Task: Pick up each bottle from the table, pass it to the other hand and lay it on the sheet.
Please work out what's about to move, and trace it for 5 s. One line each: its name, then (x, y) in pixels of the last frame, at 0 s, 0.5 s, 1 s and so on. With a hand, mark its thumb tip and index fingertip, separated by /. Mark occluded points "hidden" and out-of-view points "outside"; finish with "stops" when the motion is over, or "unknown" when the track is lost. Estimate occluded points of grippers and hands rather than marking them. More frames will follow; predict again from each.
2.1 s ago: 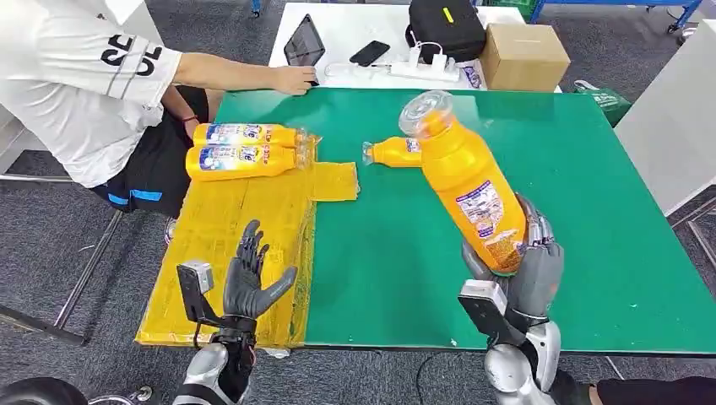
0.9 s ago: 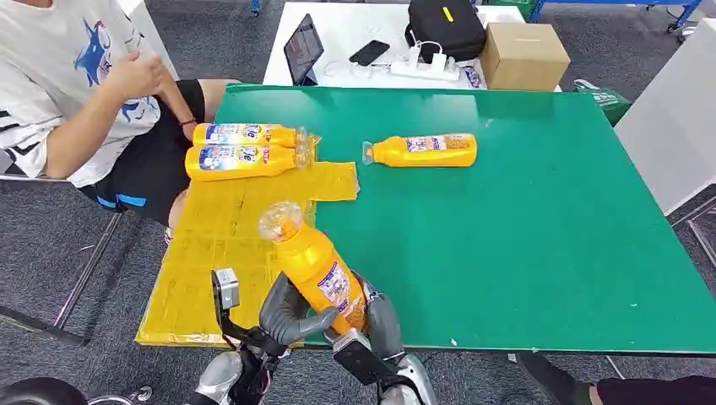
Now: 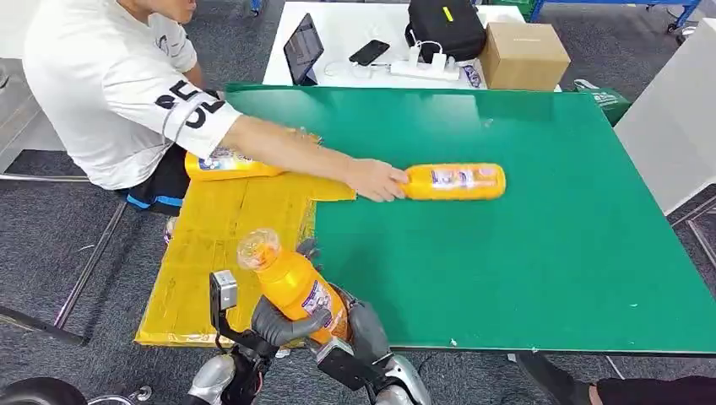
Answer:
orange detergent bottle: (298, 289) (296, 290) (289, 288) (265, 254) (206, 179) (210, 206) (210, 234) (215, 238) (222, 241) stops
orange detergent bottle: (447, 181) (441, 278) stops
left robot hand: (329, 315)/(311, 241) (329, 316)/(312, 246) (320, 308)/(305, 259) (297, 269)/(277, 223) (232, 197)/(192, 154) (226, 226)/(215, 179) (224, 252)/(225, 209) (228, 255)/(235, 215) (251, 261)/(247, 208) (245, 249)/(246, 205) (193, 208)/(151, 170)
right robot hand: (314, 339)/(329, 283) (313, 340)/(332, 288) (309, 336)/(329, 277) (322, 308)/(353, 227) (393, 275)/(408, 181) (452, 266)/(525, 164) (451, 252)/(541, 168) (404, 239)/(505, 170) (393, 240)/(483, 176) (389, 241)/(474, 179) (358, 260)/(418, 186)
human hand on the left: (403, 172)/(407, 182) (371, 234)/(378, 250) (279, 89)/(283, 94) (89, 0)/(69, 0) outside outside (104, 40)/(96, 41) (125, 67)/(130, 70) (139, 76)/(145, 79) (145, 83)/(152, 87) (146, 85)/(155, 89)
human hand on the right: outside outside outside outside (207, 136)/(207, 148) (245, 57)/(253, 53) (277, 69)/(293, 53) (288, 75)/(303, 57) (287, 79)/(302, 65) (285, 79)/(298, 71) (283, 60)/(296, 46)

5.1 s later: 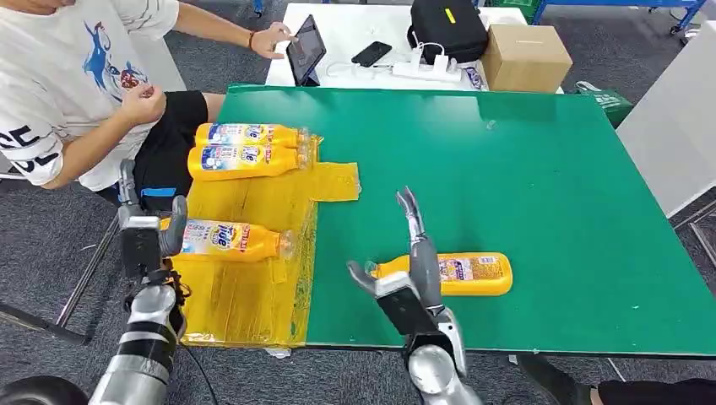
orange detergent bottle: (220, 241) (220, 241) (230, 210) (238, 189) stops
orange detergent bottle: (443, 274) (457, 276) (463, 274) (465, 268) (467, 260) (445, 212) (447, 192) (353, 245) (312, 270) (294, 272) (281, 256)
left robot hand: (180, 198)/(128, 161) (218, 238)/(157, 195) (244, 255)/(184, 207) (259, 256)/(203, 206) (271, 256)/(219, 206) (279, 262)/(230, 213) (307, 274)/(275, 210) (332, 294)/(296, 234) (331, 299)/(306, 228) (322, 292)/(301, 218) (312, 272)/(276, 216)
right robot hand: (350, 264)/(404, 188) (429, 280)/(461, 229) (465, 288)/(487, 240) (472, 288)/(488, 237) (478, 288)/(485, 239) (451, 254)/(472, 206) (443, 236)/(487, 186) (357, 295)/(385, 235) (318, 318)/(339, 257) (303, 321)/(324, 258) (299, 313)/(324, 243)
human hand on the left: (147, 85)/(156, 90) (182, 175)/(187, 186) (208, 185)/(215, 201) (213, 162)/(222, 177) (207, 153)/(215, 165) (201, 146)/(209, 157) (198, 143)/(208, 155) stops
human hand on the right: (283, 56)/(296, 39) (231, 104)/(242, 95) (208, 126)/(218, 121) (206, 129)/(216, 126) (207, 131)/(216, 129) (210, 124)/(219, 120) (261, 82)/(275, 75) (283, 76)/(298, 70) (285, 77)/(299, 71) (284, 76)/(298, 68) (284, 75)/(298, 60)

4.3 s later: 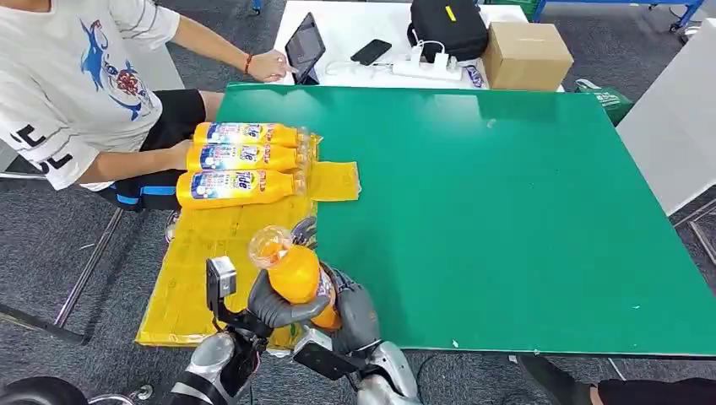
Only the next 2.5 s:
orange detergent bottle: (299, 279) (286, 262) (273, 246) (246, 215) (222, 209) (223, 233)
left robot hand: (327, 300)/(311, 219) (316, 280)/(286, 217) (305, 260)/(261, 214) (276, 230)/(229, 190) (248, 225)/(226, 180) (245, 249)/(244, 206)
right robot hand: (304, 324)/(324, 264) (300, 316)/(324, 249) (297, 308)/(324, 234) (332, 288)/(360, 205) (441, 275)/(503, 174) (519, 287)/(594, 172)
human hand on the right: (284, 76)/(299, 70) (284, 75)/(298, 63) (283, 74)/(297, 56) (284, 72)/(296, 50) (281, 69)/(294, 53) (276, 69)/(290, 53)

